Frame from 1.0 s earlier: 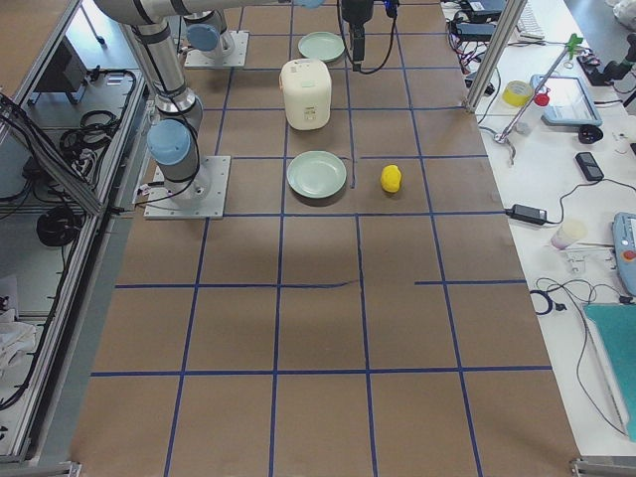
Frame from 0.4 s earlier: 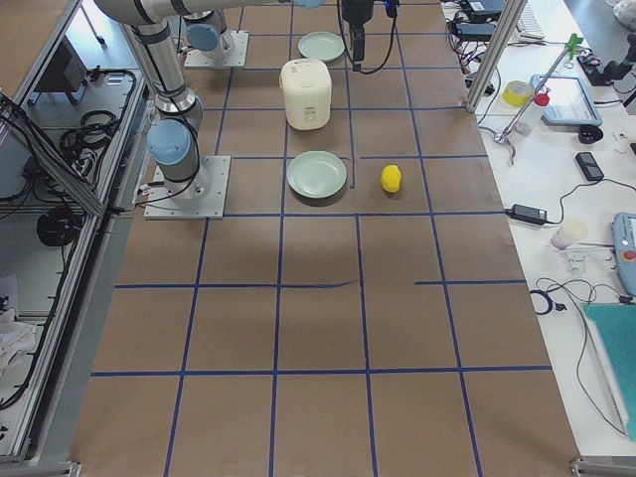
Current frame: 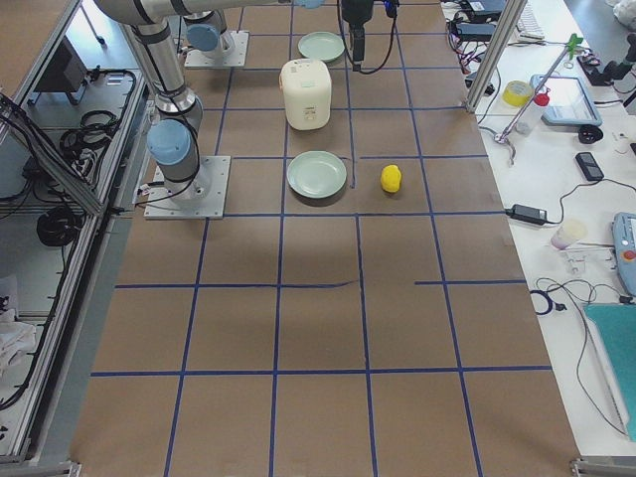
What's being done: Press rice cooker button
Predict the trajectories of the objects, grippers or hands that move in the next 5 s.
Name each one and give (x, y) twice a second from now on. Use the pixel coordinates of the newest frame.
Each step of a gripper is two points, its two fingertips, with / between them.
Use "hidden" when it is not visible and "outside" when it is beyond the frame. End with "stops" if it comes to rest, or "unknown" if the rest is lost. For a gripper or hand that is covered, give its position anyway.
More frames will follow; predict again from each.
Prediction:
cream rice cooker lid: (305, 75) (305, 75) (305, 75) (305, 75) (305, 75) (305, 75) (305, 75) (305, 75) (304, 65) (303, 51) (302, 40)
black robot gripper: (357, 71)/(357, 69) (354, 70)/(354, 68) (341, 69)/(341, 67) (328, 68)/(328, 66) (316, 69)/(316, 67) (313, 79)/(313, 77) (309, 84)/(309, 82) (311, 84)/(311, 82) (323, 83)/(323, 81) (342, 80)/(342, 78) (358, 78)/(358, 76)

